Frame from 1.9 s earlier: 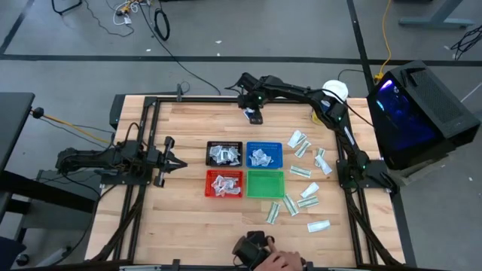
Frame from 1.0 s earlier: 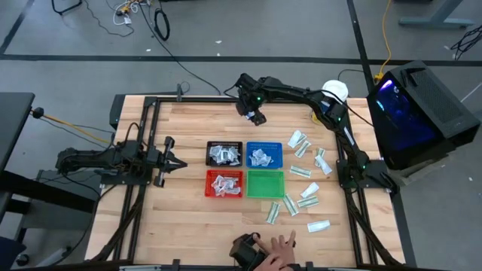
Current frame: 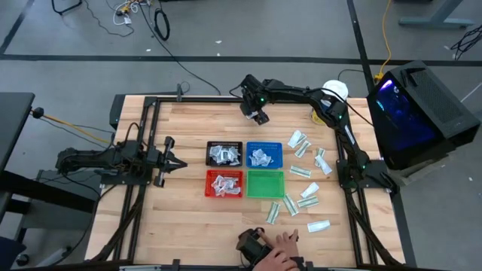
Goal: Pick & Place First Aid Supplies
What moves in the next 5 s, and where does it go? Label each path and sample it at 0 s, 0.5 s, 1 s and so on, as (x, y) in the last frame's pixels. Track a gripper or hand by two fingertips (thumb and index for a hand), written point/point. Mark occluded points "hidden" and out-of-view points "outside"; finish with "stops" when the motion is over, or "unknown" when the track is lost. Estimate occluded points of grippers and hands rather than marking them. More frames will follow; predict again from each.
hand on the left: (265, 260)/(277, 248) (268, 260)/(282, 248) (271, 260)/(287, 248) (269, 259)/(284, 246) (268, 258)/(282, 245) (269, 256)/(283, 243) (270, 255)/(285, 241) (272, 253)/(289, 239) (273, 253)/(290, 240) (273, 254)/(289, 241) (273, 265)/(285, 254)
hand on the right: (266, 252)/(258, 231) (268, 252)/(262, 231) (271, 251)/(267, 231) (270, 253)/(265, 234) (270, 253)/(263, 235) (270, 252)/(263, 234) (270, 250)/(264, 232) (274, 249)/(268, 231) (275, 249)/(269, 230) (275, 249)/(269, 230) (270, 263)/(274, 249)
robot's right gripper: (251, 118)/(245, 106) (255, 116)/(249, 104) (253, 114)/(250, 102) (254, 115)/(251, 103) (252, 119)/(248, 108) (251, 117)/(247, 106) (251, 120)/(248, 109) (250, 117)/(248, 107) (251, 117)/(249, 106) (253, 114)/(250, 103) (246, 110)/(254, 101)

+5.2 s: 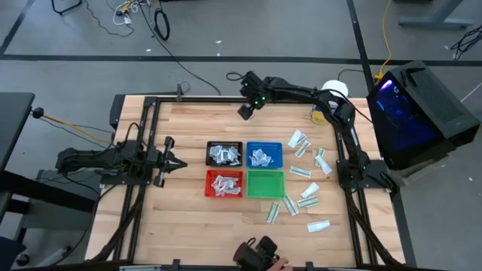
hand on the left: (273, 269)/(283, 259) outside outside outside outside outside (279, 269)/(288, 261) (279, 269)/(288, 260) (279, 269)/(290, 257) (278, 268)/(291, 253) (276, 266)/(290, 251)
hand on the right: (268, 267)/(276, 256) (265, 267)/(275, 260) (268, 268)/(277, 259) (270, 269)/(279, 259) (268, 268)/(277, 254) (262, 266)/(271, 251) (269, 266)/(273, 252) (272, 265)/(272, 251) (275, 264)/(274, 250) stops
robot's right gripper: (243, 113)/(251, 106) (242, 112)/(252, 105) (242, 114)/(251, 107) (244, 111)/(254, 105) (247, 118)/(254, 108) (245, 119)/(248, 107) (246, 110)/(248, 105) (248, 110)/(248, 110) stops

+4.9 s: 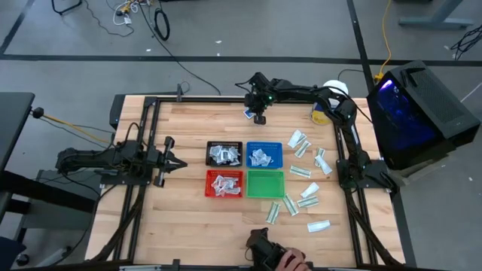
small blue and white wipe packet: (249, 114) (249, 114) (254, 117) (263, 120) (266, 122) stops
hand on the left: (276, 266)/(290, 251) (276, 266)/(289, 251) (276, 268)/(288, 253) (277, 269)/(290, 254) (283, 269)/(295, 259) (291, 269)/(300, 264) outside (290, 269)/(299, 263) (293, 269)/(303, 262) (291, 269)/(300, 263) (286, 269)/(294, 264)
hand on the right: (276, 261)/(276, 247) (276, 260)/(276, 245) (278, 263)/(278, 249) (282, 265)/(282, 252) (284, 266)/(285, 252) (286, 266)/(288, 252) (288, 267)/(288, 252) (288, 264)/(285, 243) (290, 263)/(288, 243) (288, 264)/(292, 247) (288, 268)/(299, 264)
robot's right gripper: (248, 112)/(248, 112) (253, 113)/(253, 113) (259, 118)/(259, 118) (268, 123)/(268, 123) (268, 116)/(268, 116) (265, 119)/(265, 114) (268, 133)/(266, 120) (269, 127)/(265, 113) (270, 127)/(266, 113) (261, 117)/(266, 104) (260, 120)/(271, 112)

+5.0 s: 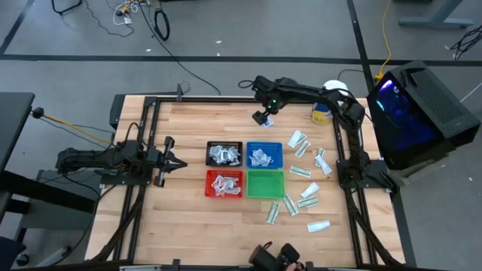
hand on the left: (286, 269)/(294, 264) (279, 269)/(290, 259) (276, 269)/(291, 255) (276, 269)/(290, 256) (276, 269)/(289, 256) (276, 269)/(289, 256) (277, 269)/(290, 256) (278, 269)/(291, 257) (278, 269)/(290, 259) (278, 269)/(289, 261) (279, 269)/(288, 263)

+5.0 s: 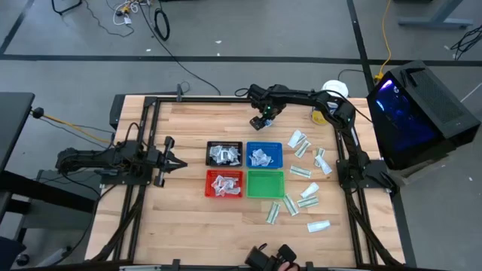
robot's right gripper: (260, 125)/(270, 117) (261, 124)/(271, 117) (261, 125)/(271, 118) (262, 127)/(271, 120) (263, 127)/(270, 122) (264, 126)/(269, 123) (265, 125)/(269, 123) (265, 123)/(269, 121) (265, 124)/(269, 121) (260, 124)/(263, 120) (255, 140)/(258, 136)

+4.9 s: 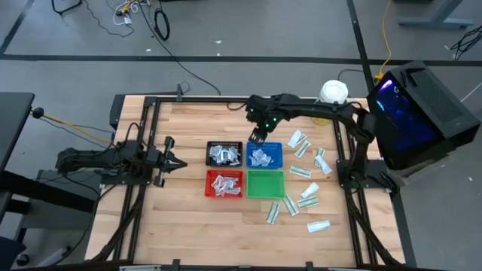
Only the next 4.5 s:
robot's right gripper: (256, 136)/(259, 132) (253, 150)/(256, 145) (259, 155)/(261, 150) (267, 158)/(269, 153) (267, 154)/(271, 145) (278, 137)/(285, 129) (286, 142)/(295, 138) (285, 139)/(294, 138) (288, 134)/(298, 135) (293, 135)/(302, 137)

